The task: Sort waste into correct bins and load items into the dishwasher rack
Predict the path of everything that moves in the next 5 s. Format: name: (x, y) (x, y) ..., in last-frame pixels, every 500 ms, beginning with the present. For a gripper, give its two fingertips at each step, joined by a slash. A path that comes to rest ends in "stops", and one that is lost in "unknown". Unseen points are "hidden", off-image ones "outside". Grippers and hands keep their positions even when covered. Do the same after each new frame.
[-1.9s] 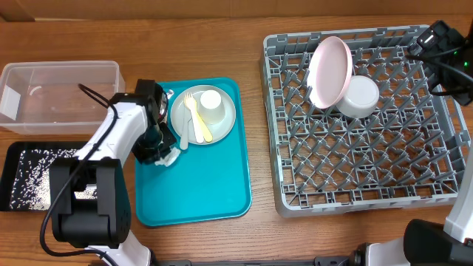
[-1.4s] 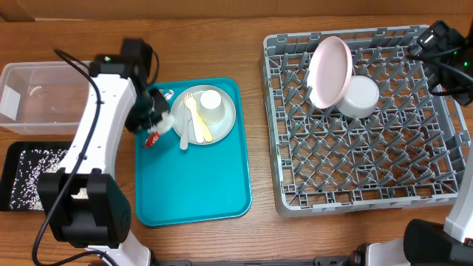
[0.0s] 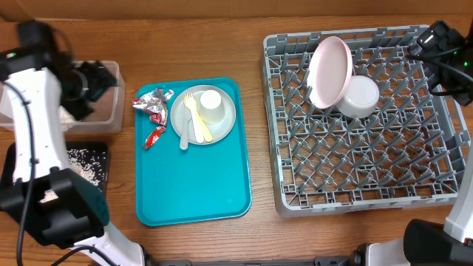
silver and red foil wrapper: (154, 105) (154, 105) (154, 105) (155, 108) (155, 108) (134, 87) (72, 89) (94, 106) hidden hidden hidden
robot's left gripper: (97, 108)/(120, 85) (144, 104)/(166, 92) (154, 110)/(171, 96) (148, 120)/(163, 105) (156, 115)/(156, 115) (141, 74)/(141, 74) (67, 79)/(79, 61) (62, 90)/(89, 64) (160, 71)/(187, 59) (143, 92)/(183, 82) (145, 136)/(177, 115)

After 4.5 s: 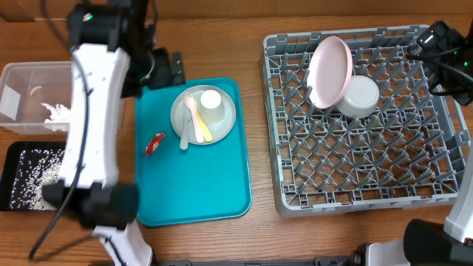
small red wrapper: (154, 144) (154, 144) (154, 144) (154, 144) (154, 144) (154, 145) (157, 148) (156, 150) (154, 152) (156, 128) (157, 114)
robot's left gripper: (143, 92)/(183, 82) (145, 136)/(177, 115) (146, 156)/(153, 123) (157, 152)/(156, 120) (156, 163)/(153, 132) (155, 160)/(153, 140) (155, 159)/(154, 151) (157, 165)/(157, 163) (152, 150)/(152, 150) (114, 90)/(115, 86) (85, 90)/(90, 71)

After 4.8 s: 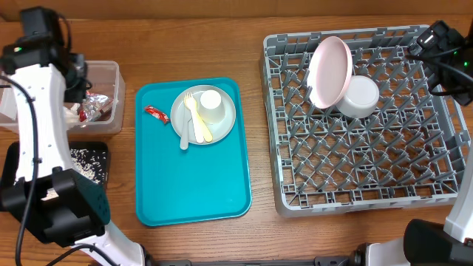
small red wrapper: (157, 114) (157, 114) (157, 114) (157, 114) (157, 114) (152, 101) (134, 69) (38, 89) (40, 117) (40, 117) hidden
robot's left gripper: (78, 92)/(79, 80) (126, 90)/(148, 59) (151, 118)/(167, 94) (154, 120)/(167, 99) (160, 113)/(160, 112) (152, 98)/(152, 98) (127, 65)/(127, 65) (29, 85)/(30, 83) (20, 108)/(28, 71) (54, 102)/(64, 81) (48, 119)/(75, 84)

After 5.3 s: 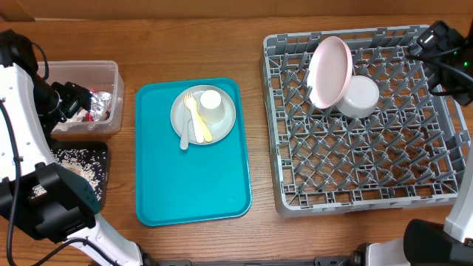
white cup: (211, 106) (211, 106) (211, 106) (211, 106) (211, 106) (211, 106) (211, 106) (211, 106) (211, 106) (214, 95) (289, 60)
robot's left gripper: (64, 144)/(89, 111) (37, 160)/(58, 121) stops
robot's right gripper: (418, 47)/(454, 80) (418, 47)/(453, 80) (409, 34)/(440, 68) (293, 43)/(331, 52) (242, 63)/(280, 56) (196, 105)/(228, 89) (197, 108)/(228, 94) (196, 111)/(226, 98) (201, 110)/(221, 101) (202, 102)/(222, 93) (270, 38)/(297, 36)

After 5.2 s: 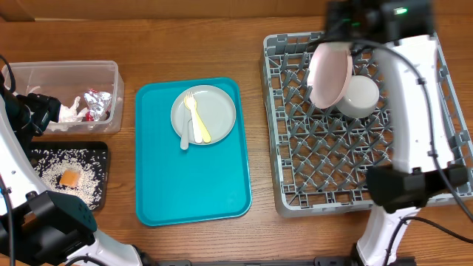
white cup: (338, 40) (416, 62) (416, 78) (417, 93) (409, 98) (407, 99) hidden (407, 99) stops
robot's right gripper: (332, 25)/(360, 28) (415, 46)/(441, 57) (416, 74)/(438, 87) (415, 80)/(436, 93) (409, 79)/(444, 98) (399, 62)/(433, 84) (269, 57)/(306, 56) (194, 111)/(216, 102) (186, 130)/(205, 121) (191, 128)/(207, 121) (198, 127)/(205, 123)

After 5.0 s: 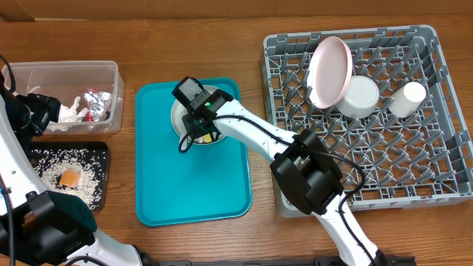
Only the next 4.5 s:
yellow plastic spoon: (198, 120) (201, 121) (204, 121) (179, 128) (153, 139) (149, 142) stops
pale pink plastic fork: (194, 117) (197, 118) (201, 118) (204, 116) (206, 118) (206, 119) (200, 121) (197, 121) hidden hidden
robot's right gripper: (198, 127)/(205, 123) (201, 128)/(206, 126) (205, 129)/(208, 127) (208, 123)/(211, 122) (203, 119)/(208, 118) (200, 122)/(210, 119) (206, 126)/(218, 122) (202, 133)/(214, 130) (195, 134)/(207, 131) (179, 143)/(193, 139)

